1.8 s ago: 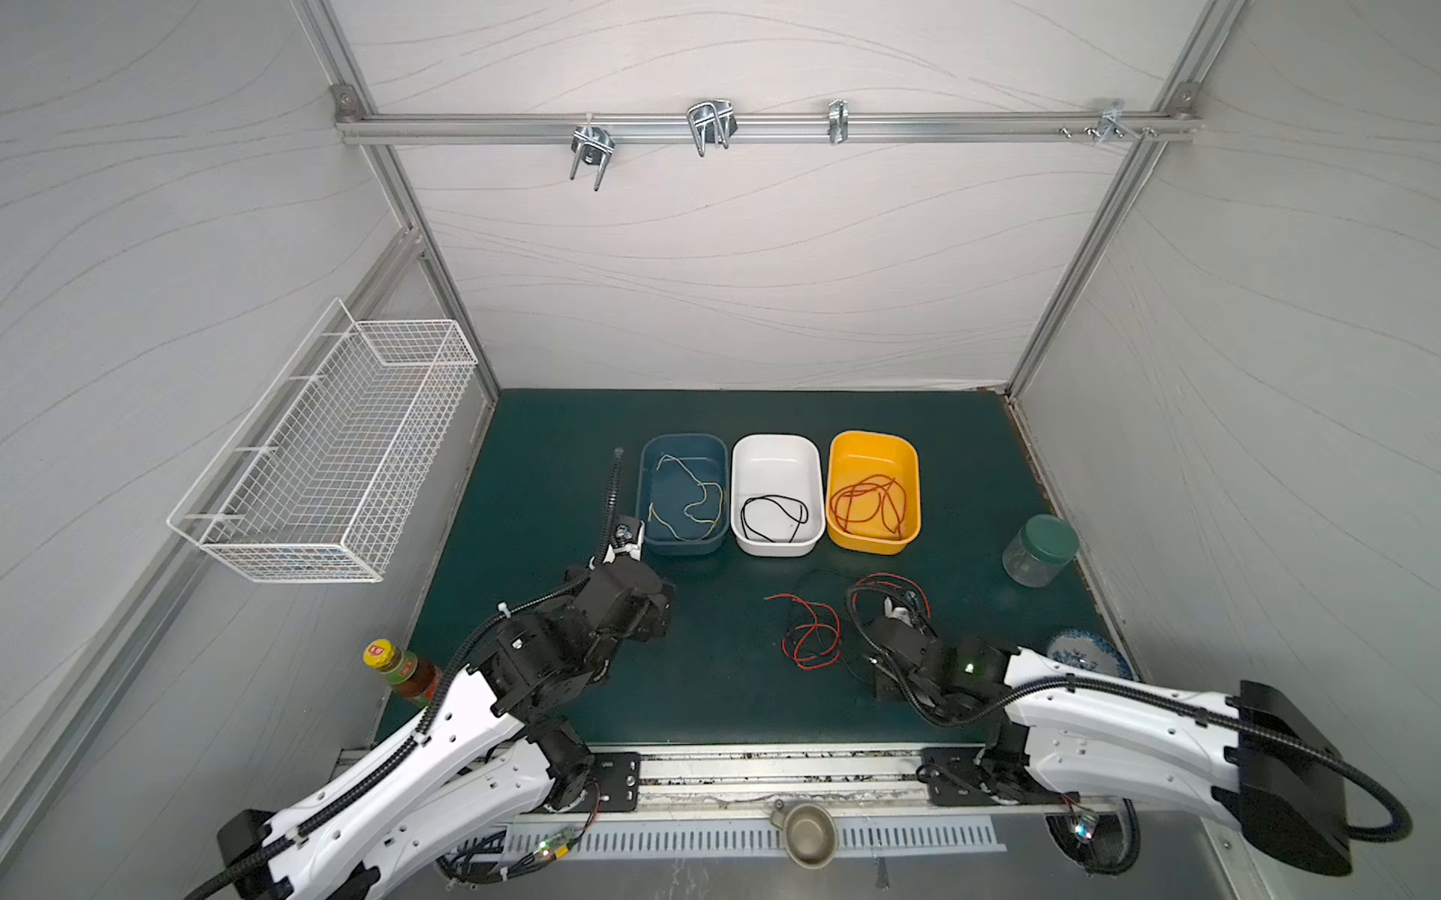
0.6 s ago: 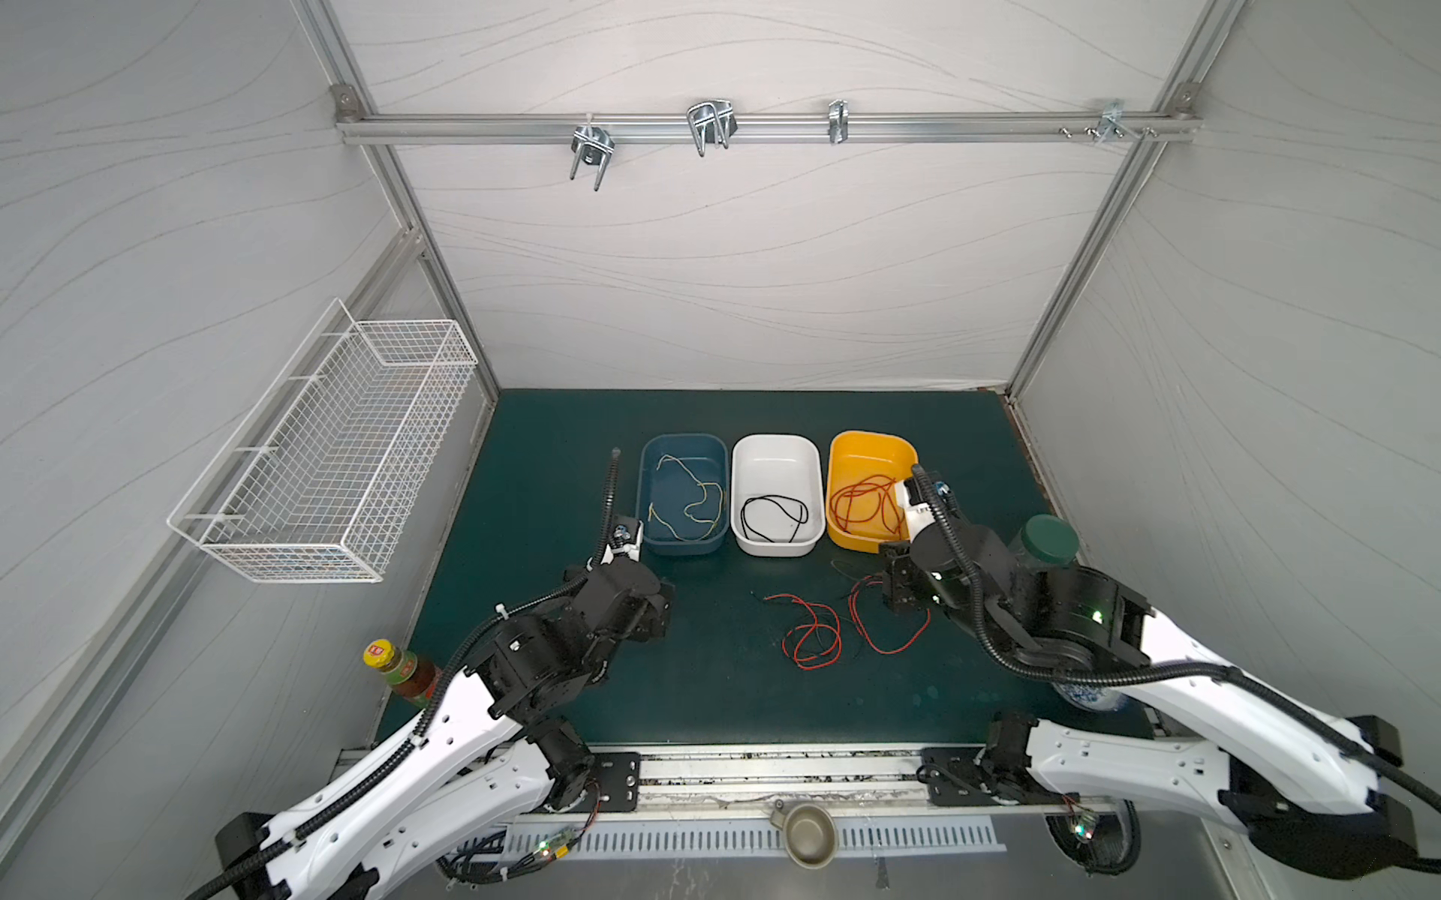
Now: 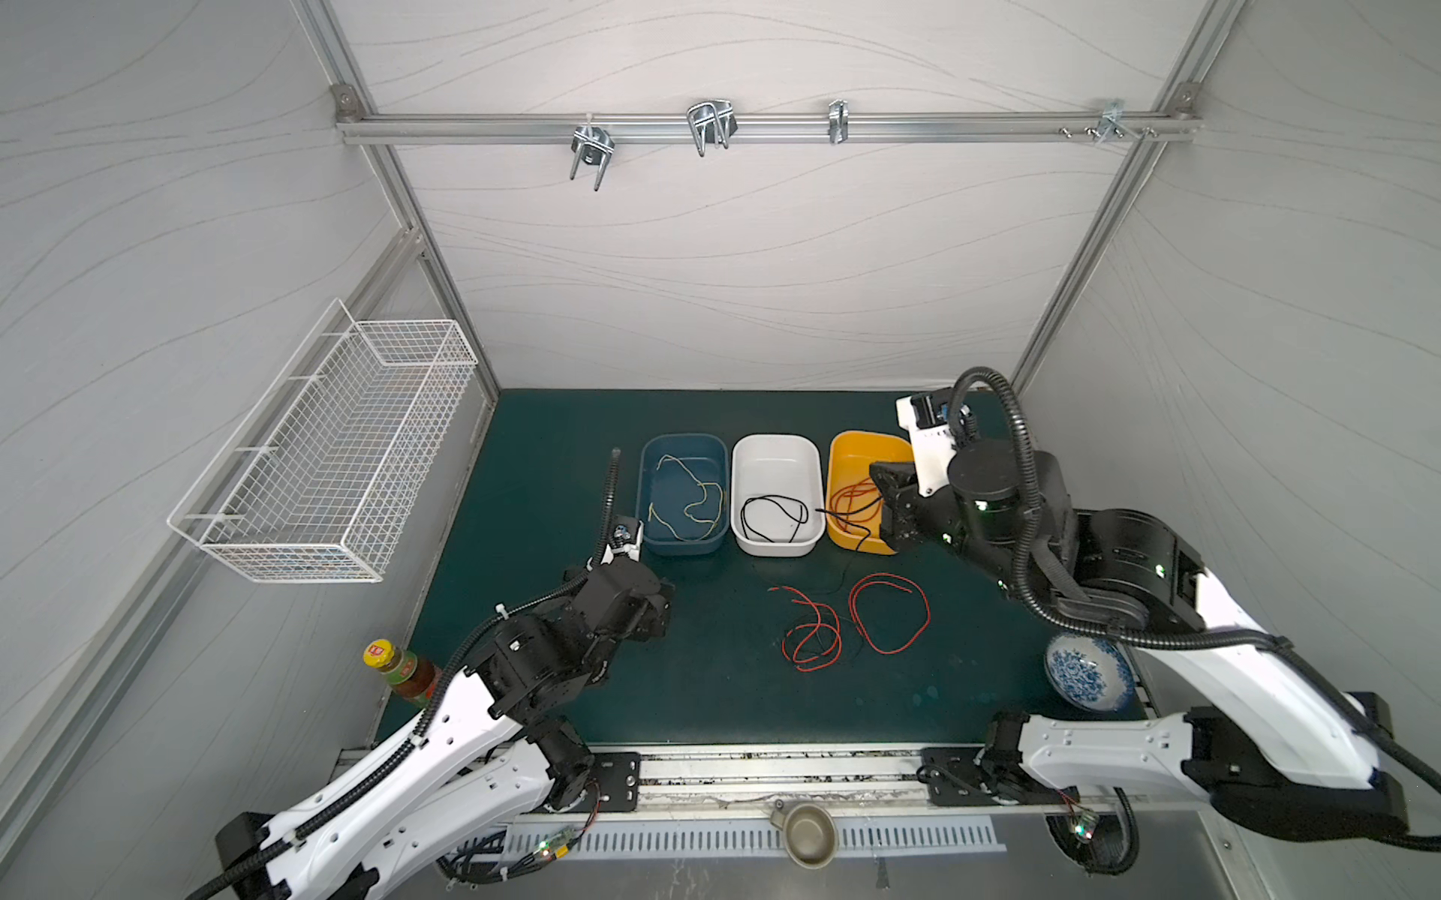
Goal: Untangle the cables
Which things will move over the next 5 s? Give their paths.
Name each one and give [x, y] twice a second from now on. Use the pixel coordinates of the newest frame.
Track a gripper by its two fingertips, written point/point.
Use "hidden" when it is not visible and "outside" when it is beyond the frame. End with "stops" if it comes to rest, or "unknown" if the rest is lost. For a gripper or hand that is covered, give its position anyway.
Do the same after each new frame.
black cable: [849, 526] [845, 494] [830, 481] [794, 488] [799, 477] [772, 490] [775, 498] [778, 506] stops
left gripper: [671, 589]/[662, 585] [671, 590]/[662, 585] [684, 597]/[674, 590] [718, 614]/[702, 603] [671, 601]/[653, 601] [660, 594]/[644, 598] stops
right gripper: [871, 472]/[874, 466] [868, 418]/[870, 411] [854, 393]/[857, 386] [821, 404]/[824, 397] [819, 387]/[822, 380] [802, 400]/[804, 394] [786, 423]/[789, 417] [770, 445]/[774, 441] [760, 471]/[764, 467] [758, 495]/[763, 490] [761, 507]/[766, 500]

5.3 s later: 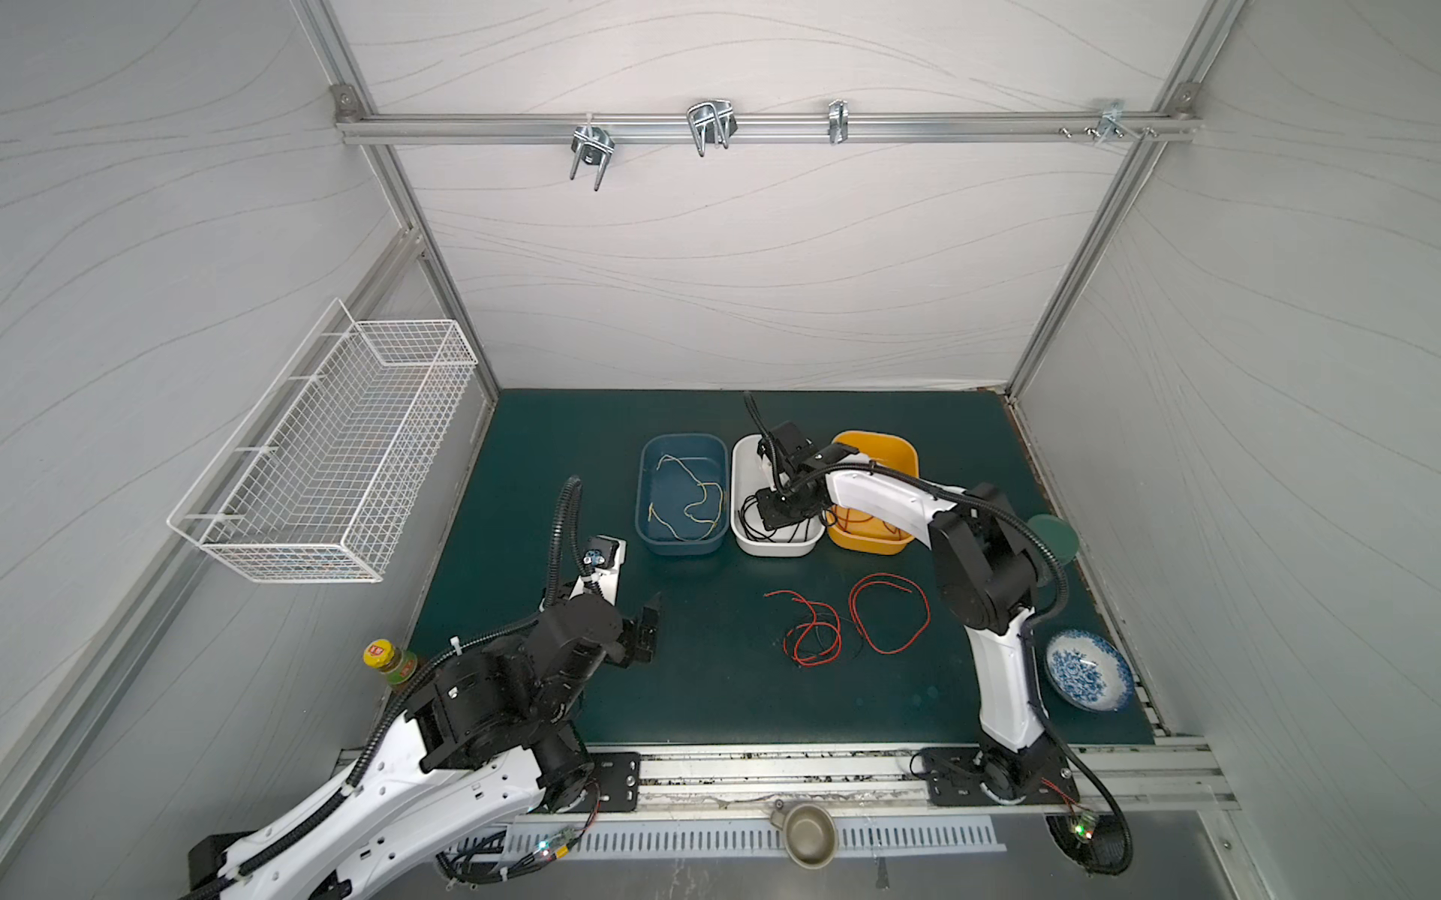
right gripper: [761, 511]/[768, 502] [759, 497]/[765, 484] [763, 490]/[770, 475] [772, 497]/[779, 481] [783, 515]/[788, 504] [779, 506]/[783, 500] [781, 489]/[783, 482] [794, 497]/[796, 490] [801, 532]/[805, 522] [755, 501]/[760, 488] [735, 465]/[739, 451]

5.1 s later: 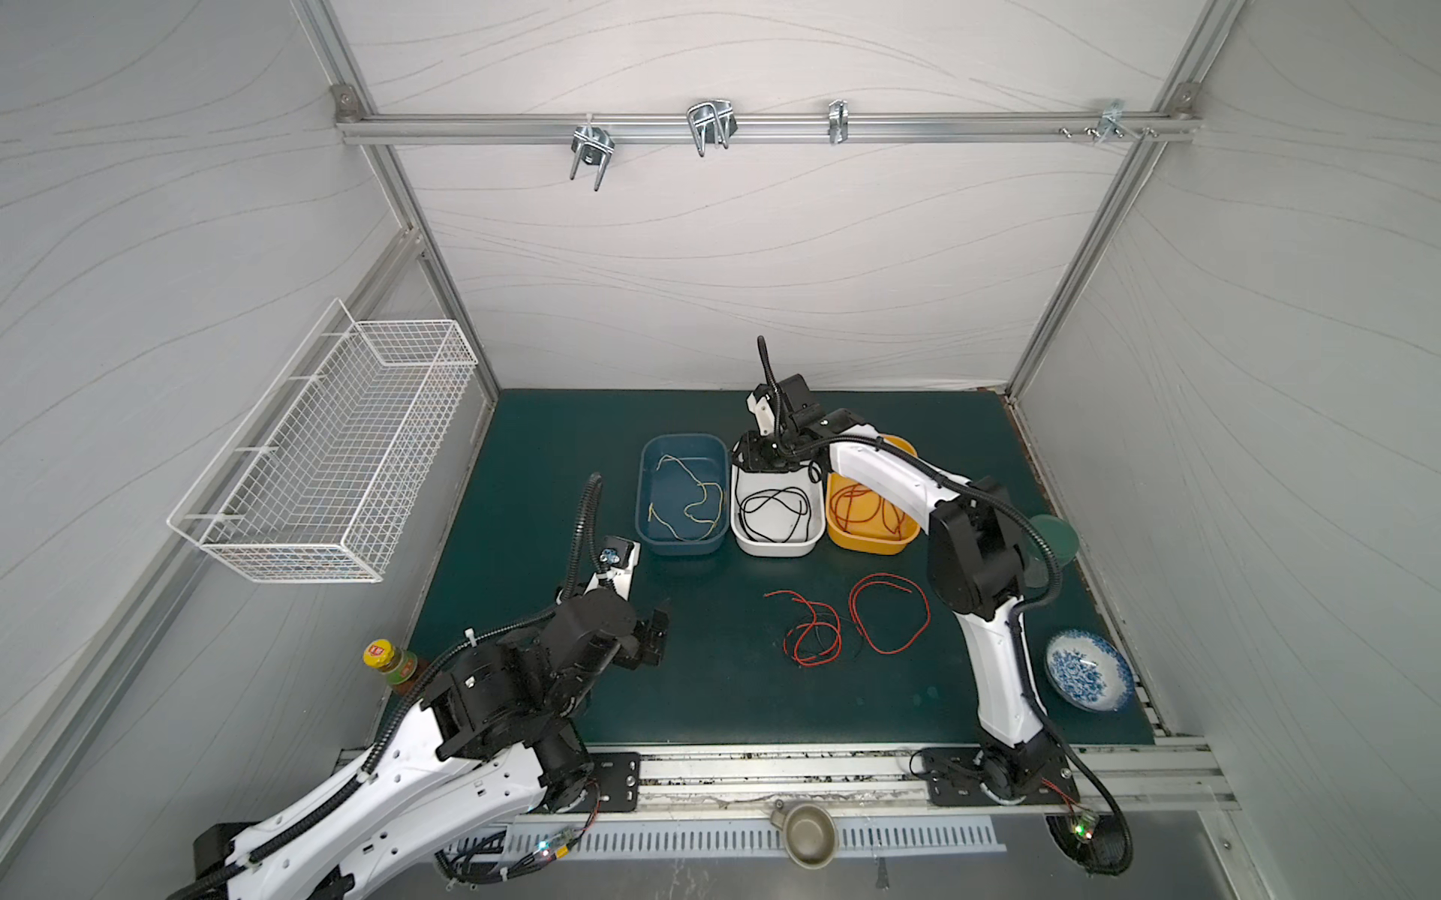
left gripper: [671, 603]/[655, 605] [669, 603]/[654, 605] [669, 603]/[653, 605] [669, 603]/[653, 605] [670, 604]/[654, 605] [674, 606]/[658, 605] [688, 615]/[675, 605] [742, 621]/[733, 604] [781, 629]/[775, 610] [804, 640]/[797, 621] [822, 647]/[815, 631]
right gripper: [734, 459]/[739, 445] [736, 467]/[740, 457] [742, 473]/[746, 466] [757, 476]/[760, 468] [773, 470]/[779, 460] [780, 463]/[789, 449] [830, 490]/[833, 470] [885, 562]/[886, 542] [910, 598]/[910, 578] stops

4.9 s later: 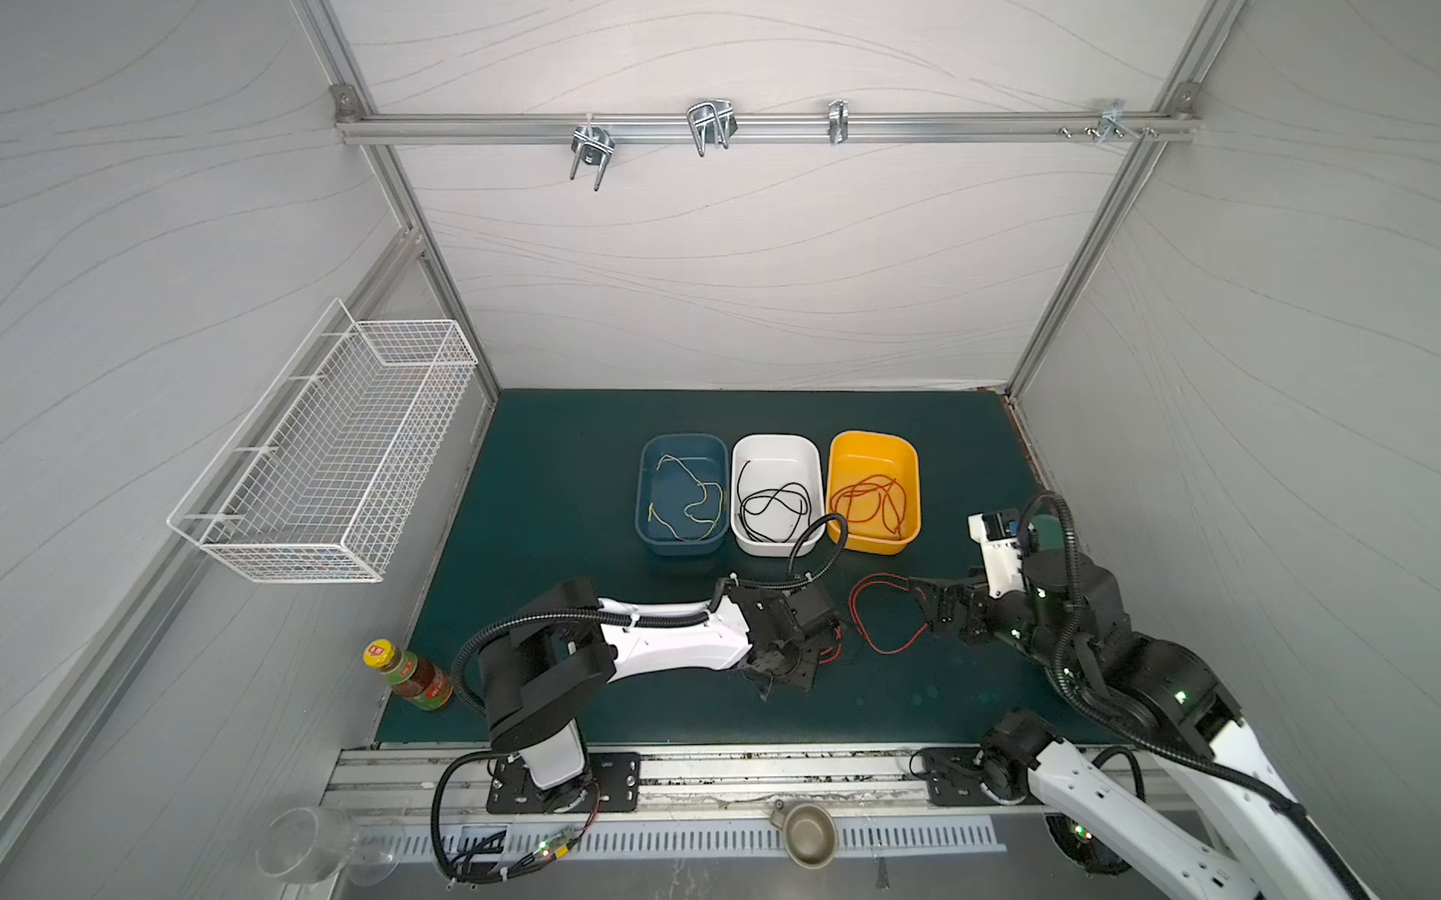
black cable: [802, 637] [802, 637] [805, 638] [806, 637] [794, 631] [782, 625] [772, 616] [728, 602] [665, 586] [694, 558] [745, 528]
red cable: [811, 630] [811, 630] [814, 634] [815, 637] [803, 625] [791, 614] [785, 600] [802, 604] [826, 618] stops
left gripper: [822, 648]/[815, 630] [822, 645]/[816, 634] [820, 640]/[816, 633] [809, 630]/[807, 623] [788, 619]/[786, 612] [767, 607]/[765, 601] [752, 600]/[750, 593] [707, 586]/[704, 580] [643, 566]/[639, 562] [672, 541]/[669, 536] [724, 515]/[722, 508]
right gripper: [919, 605]/[919, 585] [920, 605]/[920, 585] [921, 605]/[921, 585] [905, 609]/[906, 590] [864, 620]/[867, 603] [824, 630]/[829, 616] [805, 627]/[811, 617] [824, 630]/[829, 622] [845, 647]/[849, 638] stops

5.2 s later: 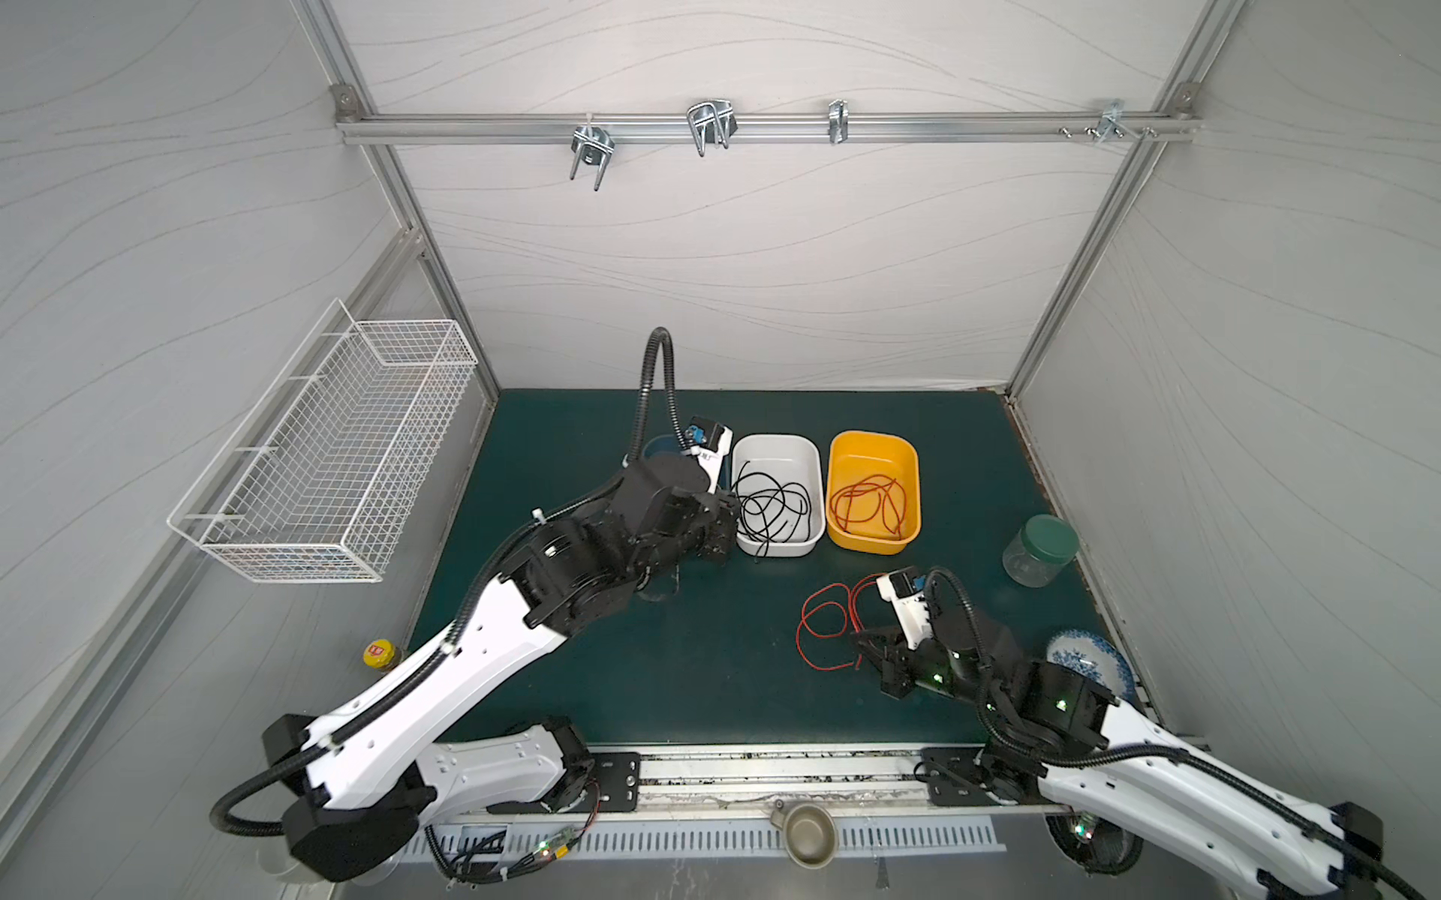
left gripper: [745, 504]/[743, 497] [764, 487]/[760, 482] [781, 492]/[776, 488] [779, 511]/[774, 506] [777, 520]/[770, 515] [779, 519]/[767, 514] [781, 518]/[764, 513] [786, 493]/[767, 487] [764, 486]/[745, 477] [700, 528]/[682, 519] [661, 568]/[643, 563]

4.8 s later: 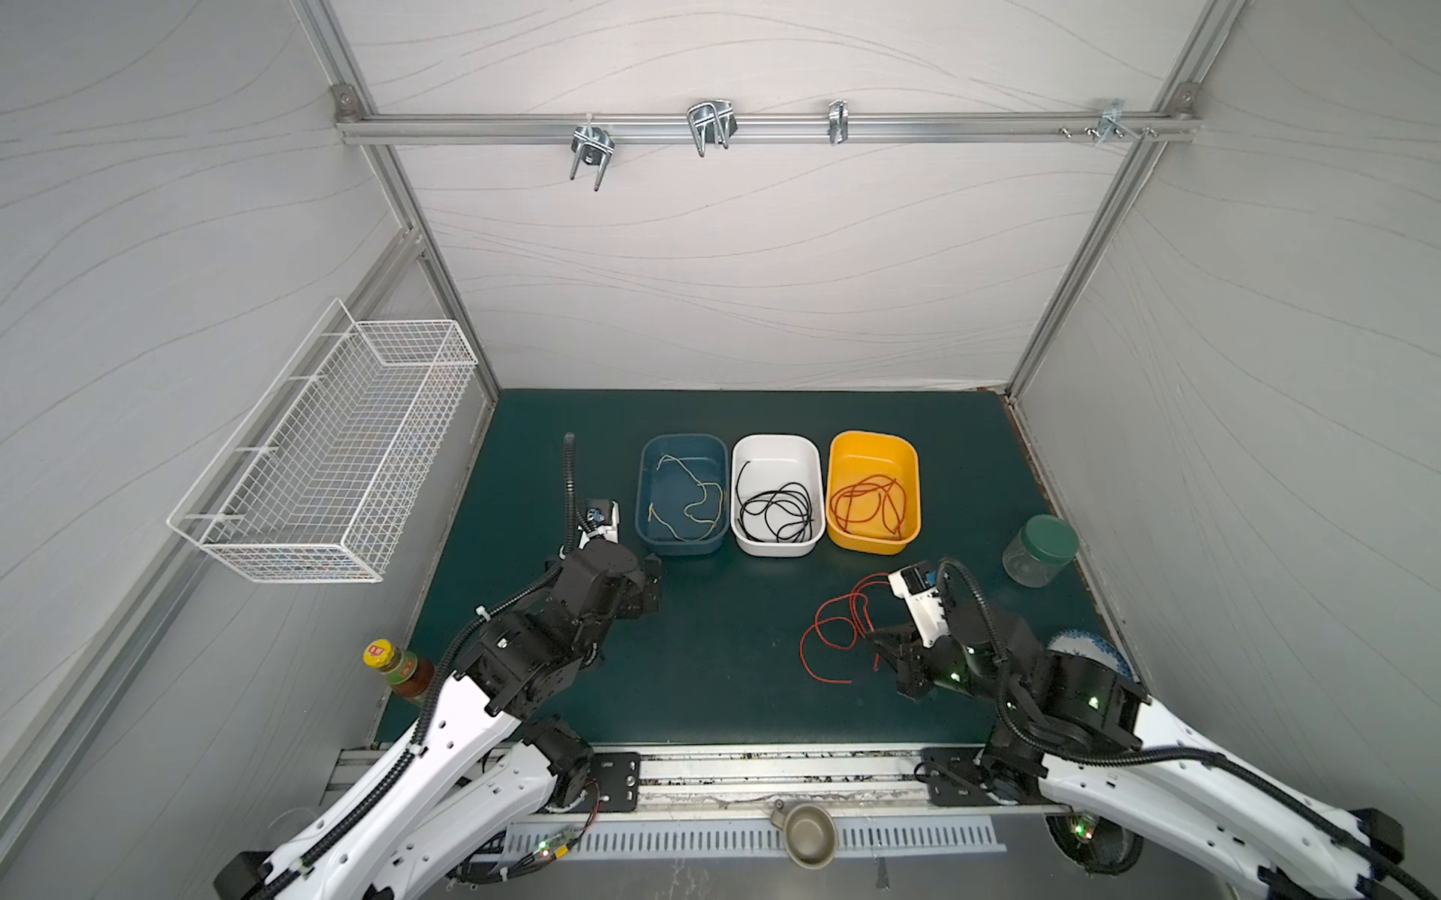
red cable: [842, 625] [865, 612] [867, 583] [880, 502] [885, 477] [871, 495] stops
right gripper: [871, 643]/[874, 637] [876, 612]/[878, 605] [894, 565]/[896, 558] [925, 490]/[928, 484] [923, 441]/[928, 434] [892, 457]/[896, 450] [878, 479]/[883, 472] [876, 495]/[880, 488] [865, 511]/[869, 504] [858, 508]/[865, 497] [862, 477]/[871, 461]

